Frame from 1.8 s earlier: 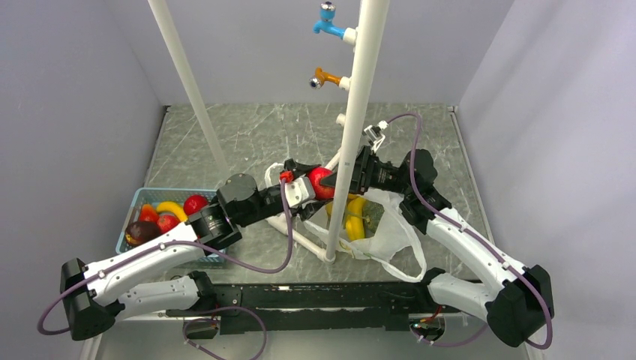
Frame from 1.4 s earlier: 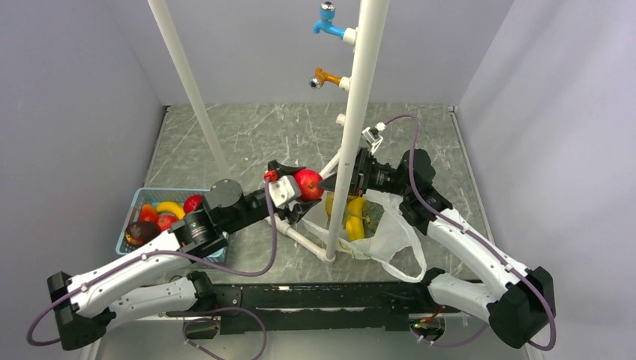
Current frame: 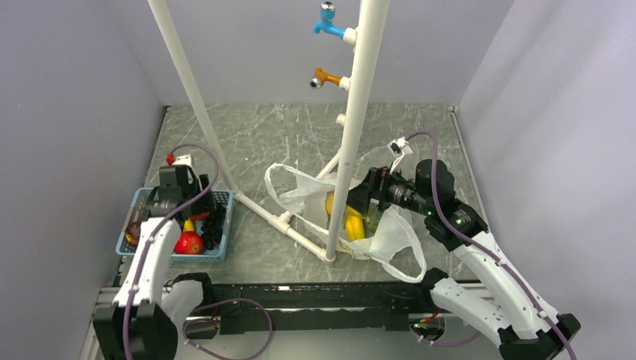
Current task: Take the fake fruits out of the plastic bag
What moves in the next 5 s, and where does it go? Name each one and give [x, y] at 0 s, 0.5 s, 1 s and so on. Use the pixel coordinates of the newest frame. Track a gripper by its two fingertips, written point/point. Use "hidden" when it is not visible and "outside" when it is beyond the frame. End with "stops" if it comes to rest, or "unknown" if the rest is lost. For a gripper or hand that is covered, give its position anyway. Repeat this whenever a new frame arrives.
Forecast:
robot's left gripper: [187, 209]/[210, 203] [187, 215]/[214, 207] [189, 205]/[218, 198] [231, 195]/[248, 200] [299, 213]/[311, 226] [321, 201]/[332, 206] [331, 210]/[339, 214] [337, 201]/[349, 204] [341, 194]/[351, 197] [351, 196]/[351, 196] [357, 192]/[357, 192]
robot's right gripper: [340, 196]/[358, 190] [372, 203]/[401, 208] [384, 228]/[415, 229] [385, 226]/[415, 227] [386, 225]/[408, 226] [389, 224]/[391, 225] [378, 219]/[378, 219] [373, 227]/[373, 227] [373, 227]/[373, 227] [373, 227]/[373, 227] [377, 223]/[377, 223]

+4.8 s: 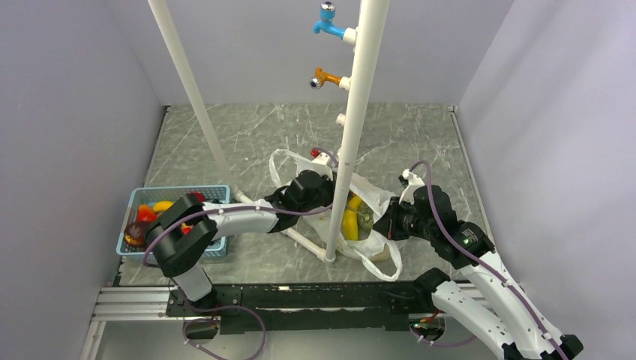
green melon: [363, 218] [363, 214] [361, 210] [361, 200] [331, 195] [258, 203] [203, 208] [181, 209] [172, 209] stops
robot's left gripper: [351, 193]/[351, 193] [360, 195]/[361, 195] [366, 192]/[366, 192] [370, 159]/[370, 159] [320, 164]/[321, 164] [238, 174]/[238, 174] [173, 170]/[173, 170] [143, 183]/[143, 183] [148, 186]/[152, 185] [130, 197]/[162, 182] [129, 200]/[162, 181]
robot's right gripper: [374, 226]/[374, 226] [381, 219]/[381, 219] [383, 211]/[384, 211] [376, 213]/[377, 213] [378, 213]/[379, 214] [377, 217]/[377, 217] stops

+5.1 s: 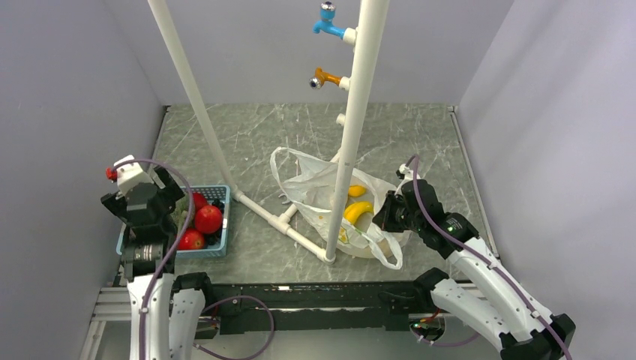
white plastic bag: [344, 210] [344, 210] [343, 210] [343, 211] [343, 218] [345, 220] [345, 216] [345, 214] [349, 220] [353, 224] [354, 224]
robot's left gripper: [130, 200]/[163, 181] [181, 207]/[207, 195] [260, 212]/[270, 210] [291, 200]/[305, 200] [322, 202]/[334, 202] [327, 210]/[341, 211] [334, 188]/[346, 190] [348, 198]/[356, 201] [352, 209]/[369, 218] [353, 208]/[375, 220] [355, 210]/[364, 216]
robot's right gripper: [374, 219]/[375, 219] [375, 218]/[375, 218] [370, 217]/[370, 217] [368, 218]/[368, 218] [360, 235]/[361, 235] [363, 243]/[363, 243] [363, 239]/[363, 239] [368, 227]/[368, 227] [372, 249]/[372, 249] stops

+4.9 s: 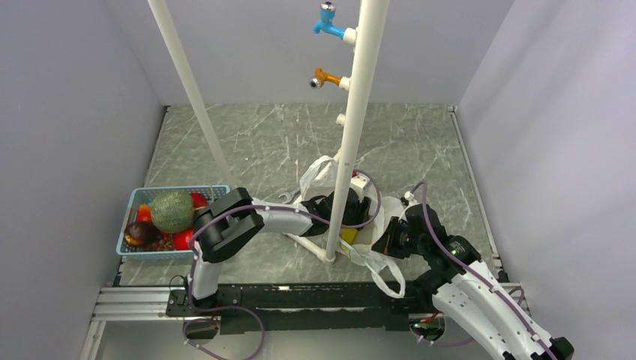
yellow banana bunch: [350, 226] [352, 221] [350, 213] [356, 208] [352, 213] [334, 218] [330, 214] [336, 200] [286, 188] [237, 181] [128, 192]
white plastic bag: [354, 225] [353, 221] [350, 215] [354, 208] [362, 202] [362, 201] [361, 201] [359, 201] [355, 201] stops
robot's left gripper: [355, 211]/[367, 218] [357, 203]/[366, 208] [348, 199]/[355, 200] [363, 191]/[368, 188] [345, 210]/[351, 208] [326, 215]/[335, 215] [327, 203]/[336, 205] [334, 186]/[340, 188] [307, 168]/[313, 169] [193, 193]/[205, 189] [126, 187]/[138, 181]
robot's right gripper: [373, 247]/[373, 248] [373, 244]/[373, 244] [373, 230]/[373, 230] [374, 219]/[375, 219] [393, 205]/[393, 205] [395, 203]/[396, 203] [393, 204]/[394, 204] [391, 205]/[391, 205] [389, 205]/[389, 205] stops

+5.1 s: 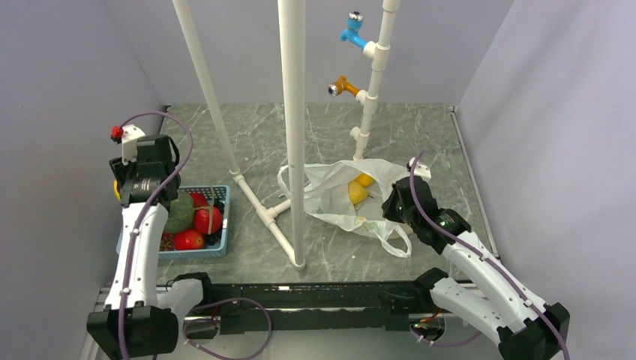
red apple: [208, 219] [210, 218] [213, 217] [221, 215] [225, 215] [225, 215] [225, 215] [225, 215] [225, 215] [225, 215] hidden
green melon: [172, 210] [176, 209] [179, 208] [187, 206] stops
yellow banana bunch: [128, 192] hidden hidden hidden hidden [156, 200] stops
yellow pear: [358, 192] [356, 192] [355, 193] [355, 193] [355, 193] [354, 193] [354, 193] [354, 192] [354, 192] [346, 192] [341, 194]
blue basket of fruit: [174, 222] [177, 220] [179, 219] [187, 217] stops
robot's left gripper: [120, 190]/[132, 184] [121, 201]/[134, 197] [129, 200]/[142, 197] [129, 202]/[153, 196] [135, 203]/[146, 200] [142, 200]/[154, 197] [147, 202]/[166, 198] [131, 195]/[163, 185] [196, 185]/[215, 180] [262, 197]/[274, 196] [311, 196]/[320, 198]
robot's right gripper: [384, 205]/[384, 205] [377, 209]/[377, 209] [373, 208]/[373, 208] [371, 208]/[371, 208] [371, 208]/[371, 208] [369, 208]/[369, 208] [368, 207]/[368, 207] [369, 205]/[370, 205] [368, 205]/[368, 205] [349, 209]/[350, 209] [346, 218]/[346, 218]

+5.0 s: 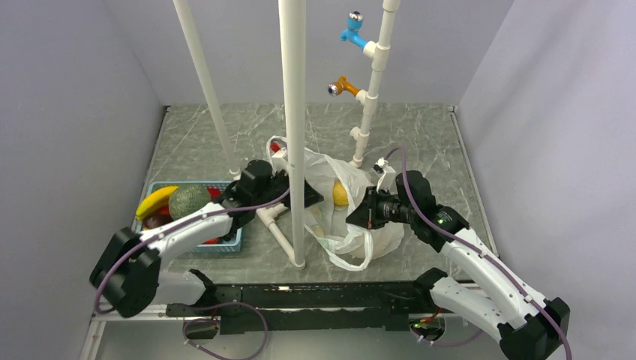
yellow pear: [341, 194] [343, 198] [345, 198] [348, 196] [348, 192] [352, 196] [357, 196] [353, 196] [357, 192] hidden [348, 194]
robot's left gripper: [313, 195]/[322, 197] [341, 195]/[348, 197] [353, 205]/[359, 210] [349, 214]/[367, 228] [359, 216]/[378, 232] [362, 220]/[377, 234] [349, 208]/[364, 220] [348, 195]/[361, 206] [343, 181]/[362, 197] [336, 190]/[350, 201] [347, 189]/[362, 200]
robot's right gripper: [347, 219]/[347, 219] [364, 237]/[364, 237] [367, 233]/[367, 233] [368, 226]/[369, 226] [369, 226]/[369, 226] [369, 228]/[369, 228] [371, 225]/[371, 225] [366, 232]/[366, 232] stops

